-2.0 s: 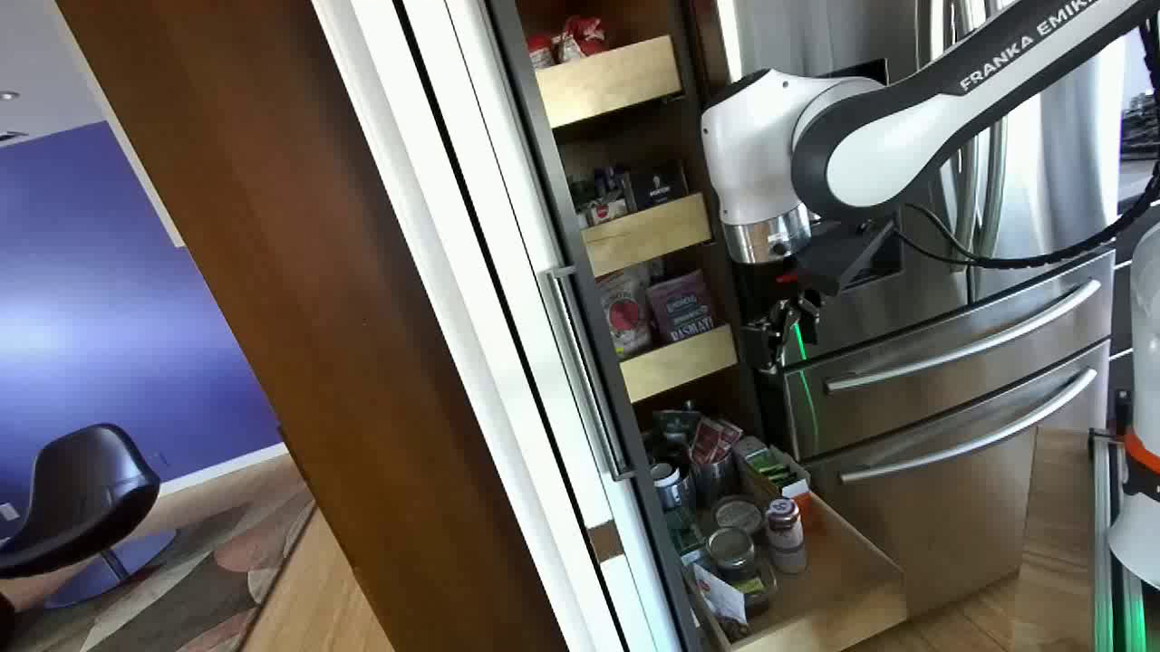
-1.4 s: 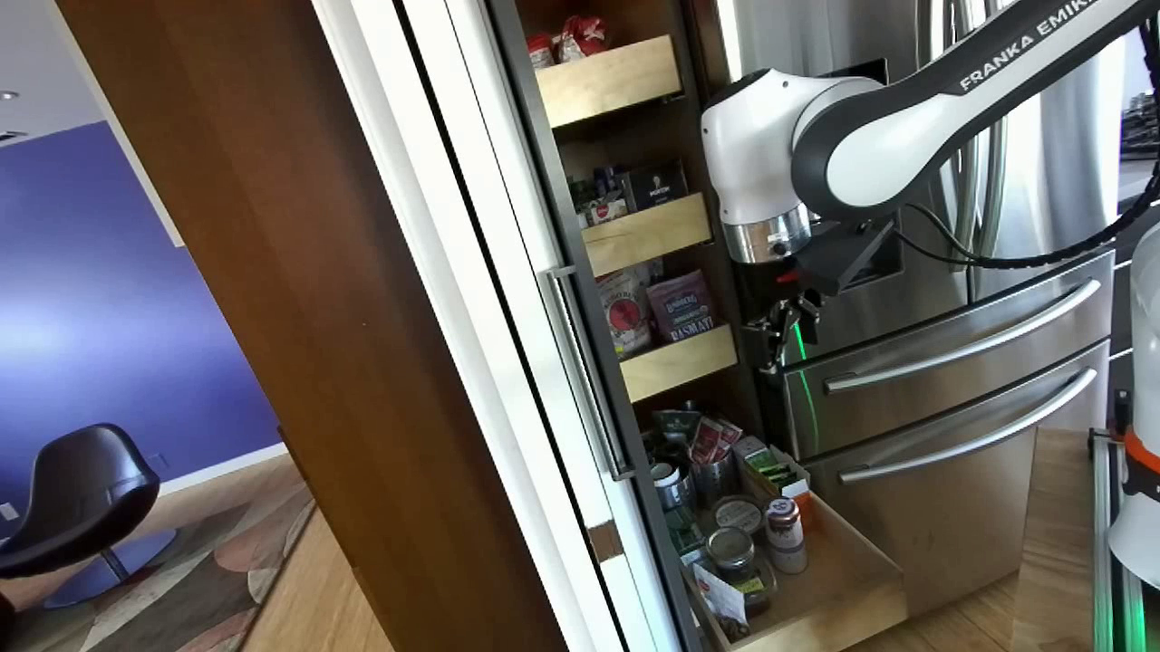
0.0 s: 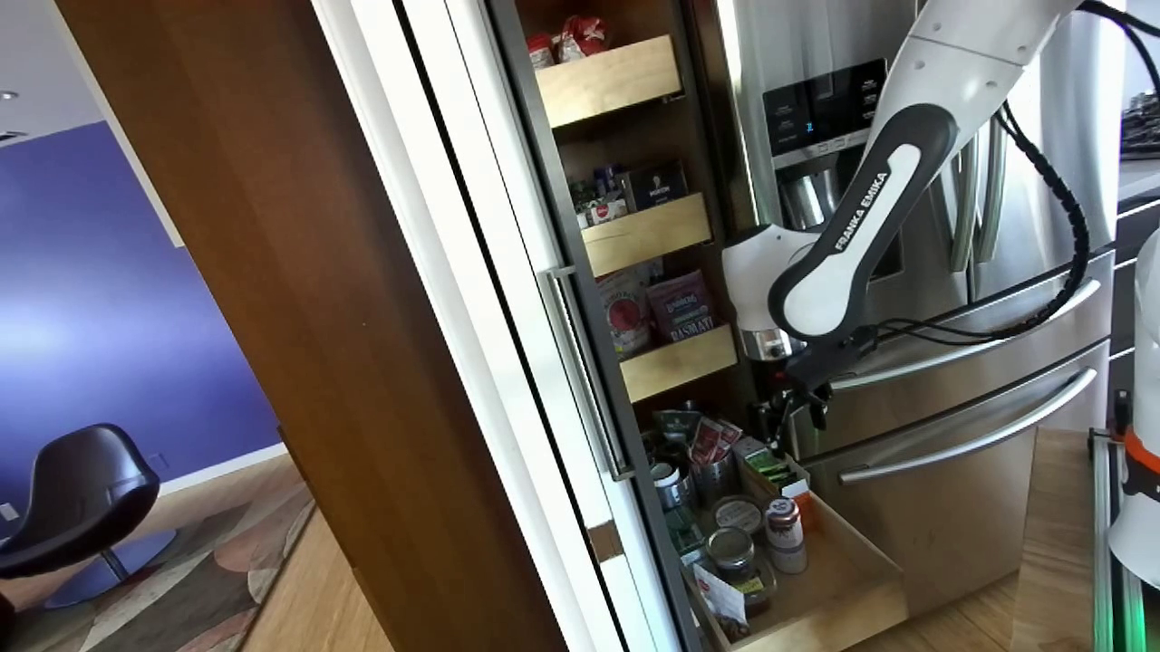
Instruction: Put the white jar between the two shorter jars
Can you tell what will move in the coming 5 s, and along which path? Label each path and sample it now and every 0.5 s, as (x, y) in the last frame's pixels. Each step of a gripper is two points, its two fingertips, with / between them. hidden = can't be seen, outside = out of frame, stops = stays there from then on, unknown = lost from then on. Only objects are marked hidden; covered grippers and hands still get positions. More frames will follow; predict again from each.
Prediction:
gripper: (818, 427)/(782, 454) (829, 453)/(797, 482) (836, 458)/(805, 488) (812, 457)/(782, 483) (798, 480)/(769, 503) (784, 494)/(756, 517) (786, 502)/(759, 525) (790, 511)/(768, 530) stops

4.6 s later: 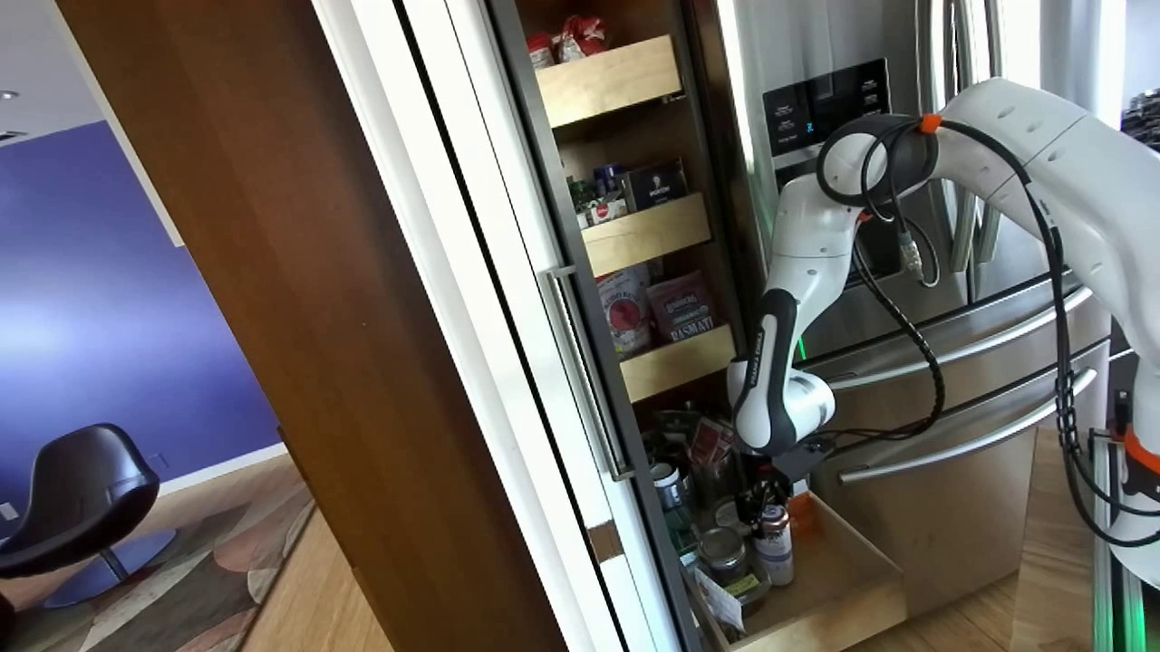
white jar: (774, 545) (777, 525) (779, 504) (779, 494) (774, 505) (764, 510) (749, 508) (736, 508) (727, 514) (722, 522) (720, 527)
gripper: (780, 519)/(759, 536) (783, 509)/(763, 526) (784, 467)/(763, 483) (788, 466)/(766, 481) (780, 480)/(758, 495) (769, 489)/(747, 503) (753, 488)/(732, 502) (743, 486)/(723, 501) (734, 496)/(714, 512) (730, 502)/(710, 518) (729, 499)/(704, 519)

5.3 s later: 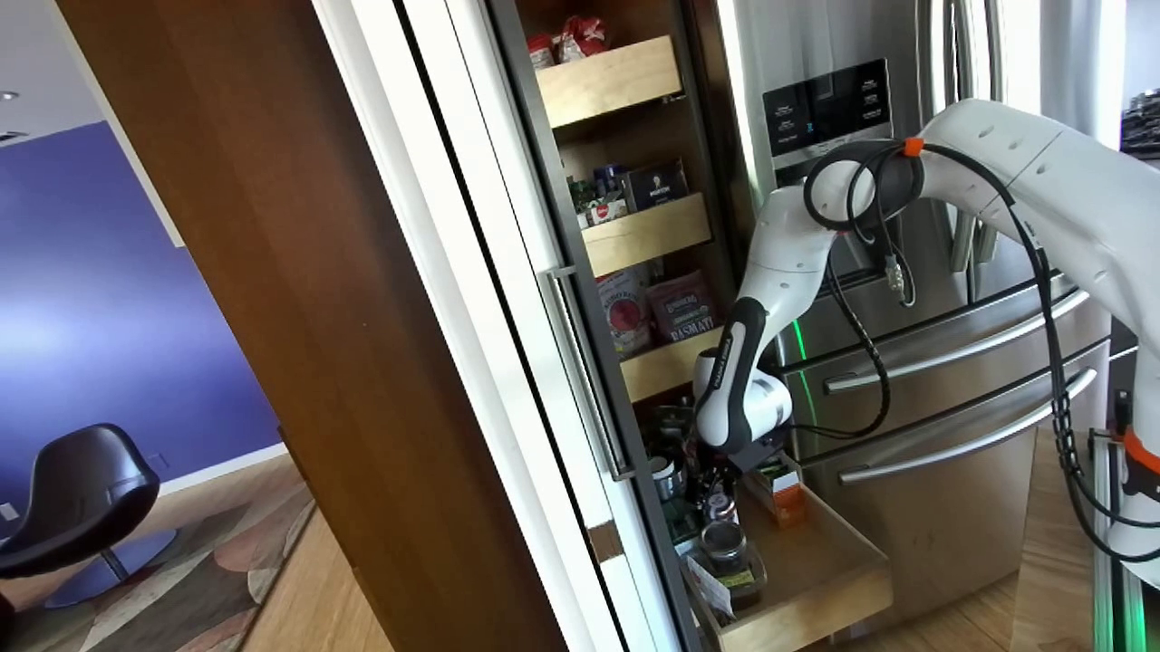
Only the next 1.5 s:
gripper: (727, 495)/(702, 514) (744, 477)/(717, 497) (776, 437)/(743, 457) (797, 388)/(762, 410)

